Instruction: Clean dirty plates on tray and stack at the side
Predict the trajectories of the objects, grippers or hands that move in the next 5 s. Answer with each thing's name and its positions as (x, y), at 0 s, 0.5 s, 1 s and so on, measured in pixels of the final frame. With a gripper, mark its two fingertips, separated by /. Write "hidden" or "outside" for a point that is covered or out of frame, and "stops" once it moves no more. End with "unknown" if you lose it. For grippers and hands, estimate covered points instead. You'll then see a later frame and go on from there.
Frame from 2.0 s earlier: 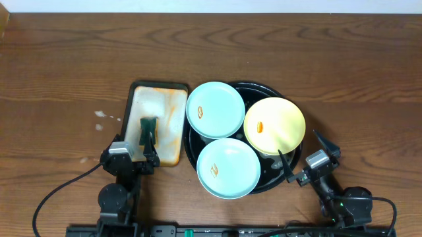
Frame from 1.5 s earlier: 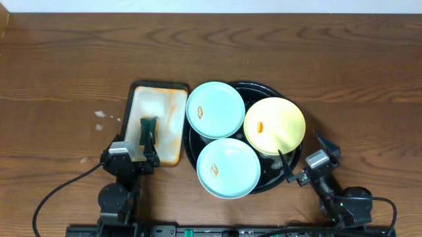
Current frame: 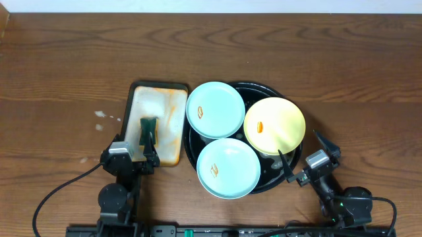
green and yellow sponge: (148, 132) (148, 132) (148, 132) (148, 132) (148, 132) (148, 132) (149, 131) (152, 129) hidden (154, 130) (156, 129)
robot's left gripper: (120, 136)/(148, 134) (120, 135)/(148, 133) (125, 129)/(155, 131) (122, 115)/(153, 113) (128, 125)/(157, 120) (139, 127)/(155, 125) (148, 129)/(150, 128) (136, 112)/(156, 110) (150, 137)/(157, 136) (147, 128)/(161, 125) (144, 124)/(158, 121)
robot's right gripper: (279, 150)/(312, 132) (280, 150)/(312, 131) (278, 150)/(312, 128) (280, 122)/(312, 101) (266, 98)/(293, 89) (269, 103)/(289, 99) stops

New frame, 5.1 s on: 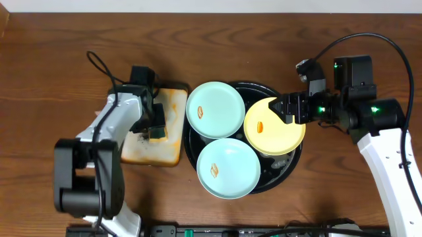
green and yellow sponge: (157, 129) (159, 130) (159, 130) (159, 131) (159, 129) (167, 106) (215, 92) (256, 108) (265, 121) (262, 126) (255, 121)
robot's left gripper: (146, 126)/(158, 124) (146, 132)/(162, 130) (150, 123)/(166, 121) (157, 130)/(163, 130) (156, 128)/(158, 128) (160, 100)/(162, 100) (216, 94)/(218, 94) (259, 109)/(261, 109) (270, 119)/(272, 119) (268, 126)/(270, 126) (251, 122)/(253, 122)
robot's right gripper: (270, 104)/(290, 101) (270, 104)/(290, 101) (270, 104)/(290, 101) (270, 105)/(290, 102) (274, 104)/(294, 103) (286, 108)/(303, 111) (298, 122)/(308, 125) (300, 129)/(301, 129) stops

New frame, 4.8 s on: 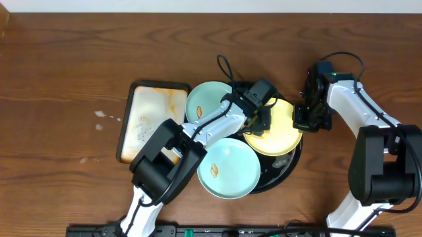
green and yellow sponge: (258, 124) (250, 115) (218, 102) (163, 102) (141, 121) stops
yellow plate: (272, 127) (273, 128) (277, 125) (283, 121) (285, 120) (289, 119) (291, 117) (291, 116) (287, 117) (293, 116) (341, 111)
robot's left gripper: (259, 124)/(260, 124) (246, 116)/(247, 116) (229, 101)/(230, 101) (147, 95)/(148, 94) (136, 118)/(138, 118) stops
robot's right gripper: (301, 131)/(301, 131) (301, 132)/(301, 132) (303, 131)/(303, 131) (317, 114)/(317, 114) (307, 111)/(307, 111) (305, 102)/(305, 102) (306, 101)/(306, 101) (304, 102)/(304, 102) (302, 107)/(302, 107) (315, 110)/(315, 110) (380, 115)/(380, 115)

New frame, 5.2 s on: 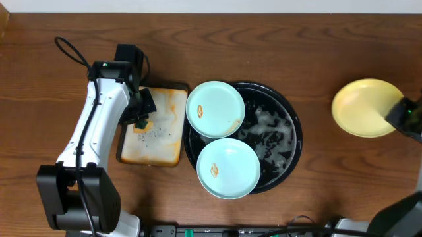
green and yellow sponge: (142, 121) (142, 121) (153, 118) (161, 116) (160, 118) stops
yellow plate: (369, 108) (361, 118) stops
light green plate: (216, 109) (216, 109) (216, 109) (216, 109) (216, 110) (223, 112) (242, 112) (248, 118) stops
light green plate: (228, 169) (228, 169) (228, 169) (228, 169) (228, 169) (232, 174) (242, 180) stops
robot's left gripper: (138, 118)/(140, 117) (138, 118)/(140, 117) (157, 113)/(158, 113) (159, 113)/(160, 113) (158, 114)/(160, 114) (158, 114)/(160, 114) (158, 112)/(160, 112) (156, 114)/(158, 113) (158, 123)/(159, 122) stops
robot's right gripper: (401, 123)/(401, 123) (387, 126)/(397, 135) (350, 89)/(363, 97) (248, 99)/(257, 97) (242, 109)/(245, 108) (245, 110)/(245, 110) (274, 103)/(274, 103) (277, 113)/(277, 113) (273, 112)/(282, 111) (275, 114)/(278, 113) (276, 113)/(276, 113)

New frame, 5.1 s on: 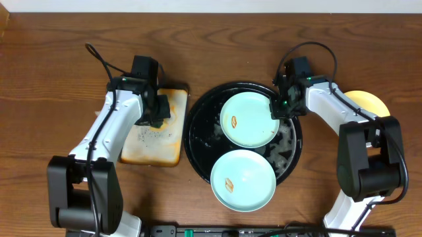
green and yellow sponge: (159, 119) (159, 123) (159, 129) (159, 127) (159, 116) (203, 103) (222, 106) (233, 115) (234, 119) (221, 116) (198, 105)
robot's left gripper: (157, 116)/(158, 116) (158, 125)/(159, 125) (160, 124)/(161, 123) (158, 127)/(160, 127) (155, 114)/(156, 113) (203, 99)/(205, 99) (236, 113)/(238, 113) (248, 120)/(250, 120) (229, 113)/(231, 113) (218, 113)/(219, 113) (203, 103)/(205, 103)

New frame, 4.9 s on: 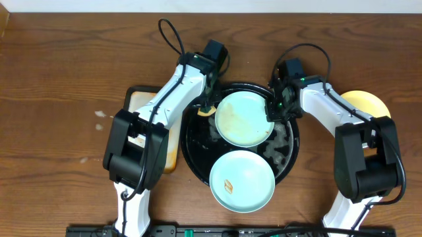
green and yellow sponge: (207, 107) (164, 101) (156, 114) (150, 124) stops
light green plate: (245, 119) (249, 119) (249, 119) (248, 119) (245, 119) (246, 118) (253, 110) (258, 102) (261, 97) stops
robot's left gripper: (204, 102)/(206, 102) (160, 97)/(162, 97) (137, 119)/(140, 118) (148, 121)/(151, 121) stops
robot's right gripper: (272, 117)/(272, 117) (281, 107)/(281, 107) (280, 107)/(288, 105) (279, 120)/(284, 121) (276, 117)/(281, 118) (273, 113)/(279, 113) (272, 115)/(272, 115) (284, 89)/(284, 89) (281, 85)/(281, 85) stops

